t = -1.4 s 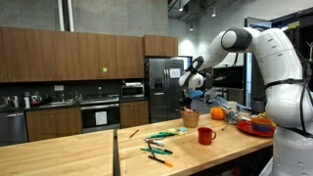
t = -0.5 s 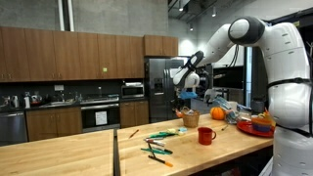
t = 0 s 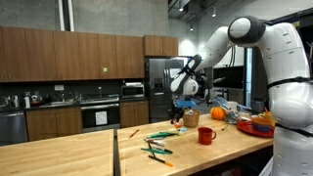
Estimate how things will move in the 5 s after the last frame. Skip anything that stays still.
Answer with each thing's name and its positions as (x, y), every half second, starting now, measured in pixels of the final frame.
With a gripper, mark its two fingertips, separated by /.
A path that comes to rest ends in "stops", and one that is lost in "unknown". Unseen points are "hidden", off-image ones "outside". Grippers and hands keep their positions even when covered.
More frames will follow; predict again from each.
orange and white packet: (177, 124) (176, 130) (175, 135) (173, 138) (169, 140) stops
gripper: (177, 123)/(172, 124) (178, 132)/(173, 132) (179, 136)/(172, 137) (181, 123)/(170, 122) (187, 106)/(177, 106) (193, 106)/(183, 105) (195, 111)/(184, 110) (197, 114)/(187, 113) (193, 114)/(188, 113) (189, 112)/(189, 112) (187, 105)/(187, 105)

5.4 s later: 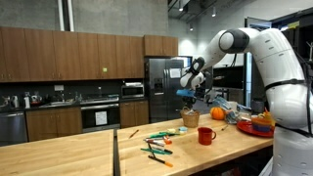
silver wrapper: (191, 113) (191, 113) (191, 114) (191, 114) (191, 114) (191, 114) (189, 112) (185, 104) (181, 105) (184, 129) (184, 130)
gripper: (192, 107)/(188, 106) (196, 111)/(188, 109) (198, 111)/(190, 111) (194, 112)/(193, 112) (194, 112)/(193, 112) (193, 112)/(193, 112) (191, 109)/(191, 108) (187, 99)/(187, 99) (183, 97)/(183, 97) (189, 98)/(183, 98) (200, 104)/(190, 105)

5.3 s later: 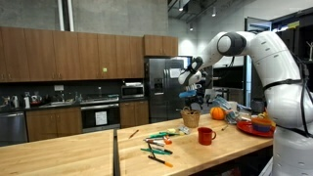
small orange and white candy: hidden hidden hidden hidden hidden hidden hidden (186, 111) (184, 109) (181, 105) (179, 102)
gripper: (202, 109)/(192, 110) (203, 113)/(193, 114) (200, 110)/(191, 110) (200, 113)/(190, 113) (199, 115)/(190, 114) (196, 117)/(190, 115) (192, 114)/(189, 113) (191, 111)/(188, 110) (193, 111)/(190, 110) (190, 108)/(187, 107) (183, 103)/(179, 102)

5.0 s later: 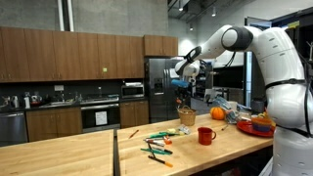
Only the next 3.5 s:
small orange and white candy: (179, 102) (175, 109) (177, 125) (181, 133) (186, 138) stops
gripper: (183, 103)/(179, 102) (179, 109)/(175, 108) (180, 125)/(176, 124) (184, 135)/(176, 133) (186, 134)/(174, 131) (190, 131)/(179, 129) (198, 127)/(185, 127) (201, 120)/(189, 121)

